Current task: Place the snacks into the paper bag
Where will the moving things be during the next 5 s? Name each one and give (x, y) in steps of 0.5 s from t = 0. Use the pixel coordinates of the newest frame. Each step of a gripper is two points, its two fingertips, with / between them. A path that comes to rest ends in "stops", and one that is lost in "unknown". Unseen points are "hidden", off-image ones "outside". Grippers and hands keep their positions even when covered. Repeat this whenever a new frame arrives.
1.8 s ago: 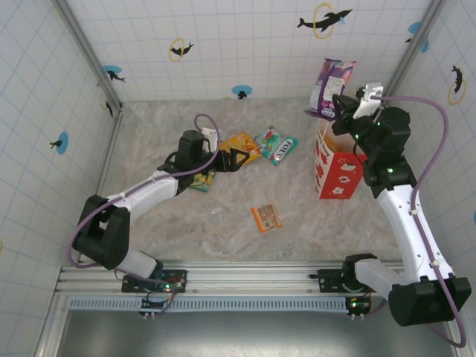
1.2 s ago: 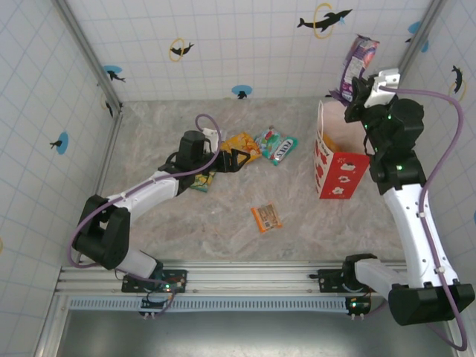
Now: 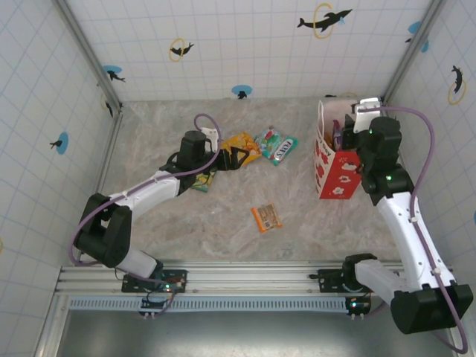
green and yellow Fox's candy bag: (200, 170) (200, 170) (200, 170) (200, 170) (205, 171) (213, 174) (218, 176) (218, 176) (218, 176) (217, 176) (212, 173)
yellow snack bag: (239, 151) (239, 151) (239, 151) (239, 151) (242, 150) (247, 148) stops
robot's left gripper: (230, 154)/(248, 154) (207, 158)/(227, 154) (182, 168)/(203, 160) (179, 169)/(200, 163) (180, 163)/(201, 159) (194, 176)/(212, 175) (189, 180)/(202, 172) (196, 187)/(205, 178) (205, 185)/(212, 178) (210, 182)/(213, 180) (203, 177)/(206, 176)
robot's right gripper: (346, 116)/(358, 114) (286, 140)/(297, 136) (248, 185)/(259, 180) (242, 188)/(252, 184) (242, 192)/(252, 188) (240, 195)/(250, 190) (225, 187)/(236, 183) (216, 182)/(226, 180) (217, 186)/(223, 185) (218, 187)/(226, 185) (224, 188)/(233, 185)

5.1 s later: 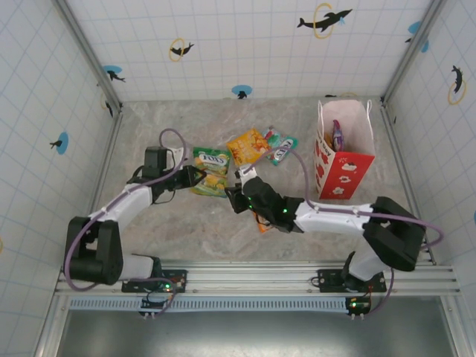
green and yellow Fox's candy bag: (210, 172) (225, 159) (241, 165) (250, 171) (260, 166) (316, 102) (373, 84) (359, 107) (361, 118) (353, 150) hidden
robot's left gripper: (202, 175)/(205, 174) (213, 163)/(215, 165) (227, 168)/(227, 171) (234, 173)/(235, 175) (230, 156)/(238, 164) (228, 148)/(242, 154) (228, 151)/(244, 156) stops
robot's right gripper: (226, 189)/(236, 186) (243, 187)/(253, 182) (254, 180)/(263, 175) (255, 175)/(257, 174) (266, 171)/(267, 170) (324, 100)/(326, 100) (373, 92)/(375, 93) (361, 113)/(363, 113) (363, 121)/(366, 121) (362, 120)/(374, 120) (354, 124)/(367, 124)

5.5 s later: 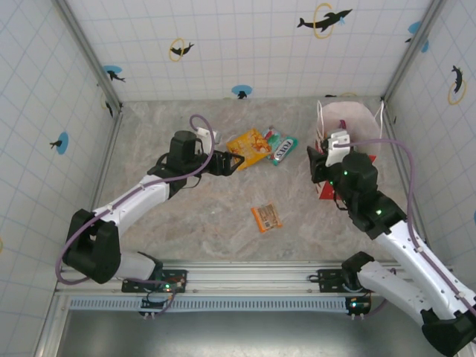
yellow snack bag: (248, 148) (248, 148) (248, 148) (248, 148) (248, 149) (248, 152) (248, 155) (246, 163) (239, 179) (239, 205) (243, 216)
robot's left gripper: (227, 155)/(243, 159) (224, 161)/(241, 163) (225, 169)/(242, 169) (226, 162)/(238, 160) (225, 162)/(234, 158) (232, 156)/(240, 152) (239, 154)/(239, 153) (231, 158)/(232, 157) (222, 164)/(223, 165) (228, 192)/(228, 192) (233, 203)/(233, 204)
robot's right gripper: (309, 148)/(321, 145) (281, 187)/(292, 182) (282, 187)/(293, 185) (278, 198)/(288, 197) (274, 200)/(283, 199) (273, 200)/(283, 199) (276, 198)/(285, 197) (276, 198)/(286, 197) (271, 196)/(281, 194) (259, 197)/(271, 191) (251, 212)/(260, 207)

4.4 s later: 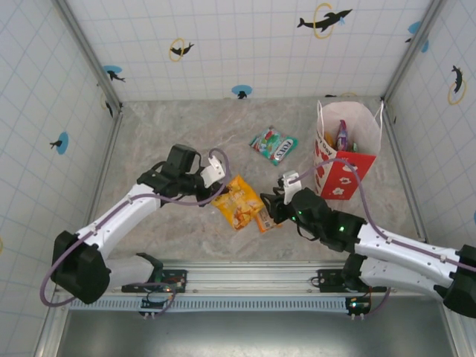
yellow snack bag: (238, 202) (243, 216) (242, 215) (260, 172) (288, 125) (334, 93) (353, 111) (346, 124) (337, 129) (332, 135) (330, 138)
robot's left gripper: (227, 190)/(227, 191) (233, 203)/(233, 204) (233, 200)/(234, 201) (222, 174)/(235, 194) (216, 165)/(235, 180) (217, 161)/(237, 177) (219, 162)/(238, 177) (221, 165)/(239, 180) stops
robot's right gripper: (262, 195)/(273, 190) (252, 209)/(262, 204) (254, 212)/(254, 212) (265, 188)/(265, 188) (297, 126)/(297, 126) (345, 102)/(345, 102) (365, 115)/(365, 115) (352, 125)/(352, 125) (344, 134)/(344, 134) (349, 128)/(360, 129) (337, 122)/(347, 123)

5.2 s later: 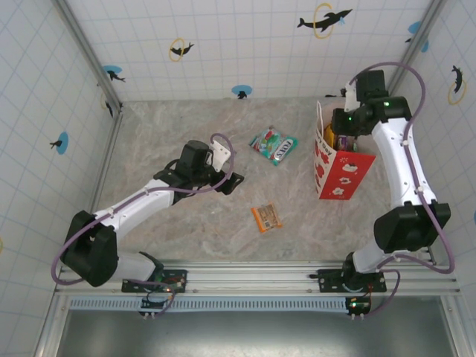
purple snack bag: (342, 140) (347, 142) hidden hidden hidden hidden hidden (358, 141) stops
yellow snack bag: (330, 139) (334, 144) (338, 144) stops
robot's left gripper: (224, 164)/(242, 179) (225, 164)/(243, 179) (226, 165)/(243, 179) (227, 165)/(245, 179) (228, 162)/(246, 175) (230, 158)/(250, 167) (229, 150)/(247, 154) (234, 145)/(251, 147) (241, 143)/(256, 141) (250, 139)/(262, 135) (257, 142)/(265, 140)
robot's right gripper: (332, 127)/(339, 127) (331, 134)/(336, 135) (345, 146)/(350, 146) (340, 135)/(350, 136) (334, 135)/(343, 136) (293, 182)/(301, 182) (279, 201)/(288, 200) stops

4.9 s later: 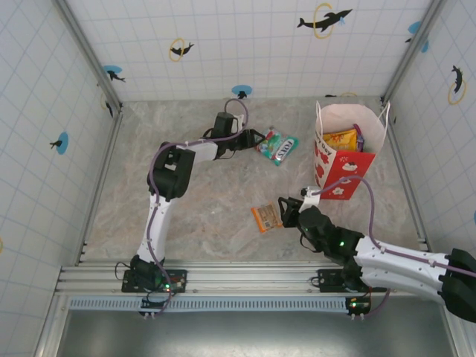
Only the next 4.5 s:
teal Fox's candy bag: (276, 145) (273, 150) (271, 155) (260, 169) (248, 183) (240, 194) (241, 194) (243, 193) (243, 191) (238, 184)
robot's left gripper: (256, 142)/(265, 139) (259, 147)/(261, 147) (252, 153)/(252, 153) (229, 181)/(229, 181) (207, 187)/(217, 186) (210, 192)/(221, 190) (214, 196)/(223, 194) (220, 198)/(226, 197) (224, 198)/(224, 198) (218, 183)/(218, 183)
robot's right gripper: (280, 199)/(288, 199) (284, 199)/(292, 199) (285, 199)/(293, 199) (279, 204)/(287, 203) (265, 201)/(275, 200) (253, 205)/(263, 202) (245, 206)/(250, 204) (246, 207)/(249, 206) (245, 208)/(248, 207) (243, 197)/(251, 194)

